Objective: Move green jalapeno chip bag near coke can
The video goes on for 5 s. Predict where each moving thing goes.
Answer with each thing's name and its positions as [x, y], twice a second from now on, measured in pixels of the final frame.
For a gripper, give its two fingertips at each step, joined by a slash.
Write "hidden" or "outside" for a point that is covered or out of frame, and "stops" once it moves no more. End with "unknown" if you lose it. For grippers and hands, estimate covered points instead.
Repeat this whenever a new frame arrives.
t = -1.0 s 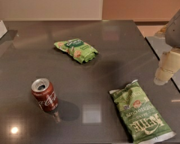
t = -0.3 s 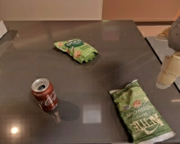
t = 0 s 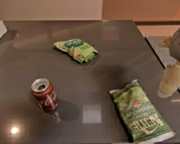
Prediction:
green Kettle jalapeno chip bag: [140, 113] [140, 113] [140, 113] [140, 113] [140, 113] [136, 110] [129, 99] [113, 94] [97, 89] [92, 88] [87, 96]
robot gripper: [161, 96]/[157, 44] [156, 108]/[149, 59] [147, 119]/[141, 71] [140, 123]/[134, 79] [136, 119]/[132, 87] [132, 110]/[130, 90] [125, 96]/[125, 87] [109, 90]/[109, 82] [94, 85]/[94, 76] [90, 84]/[90, 74] [85, 90]/[85, 73]

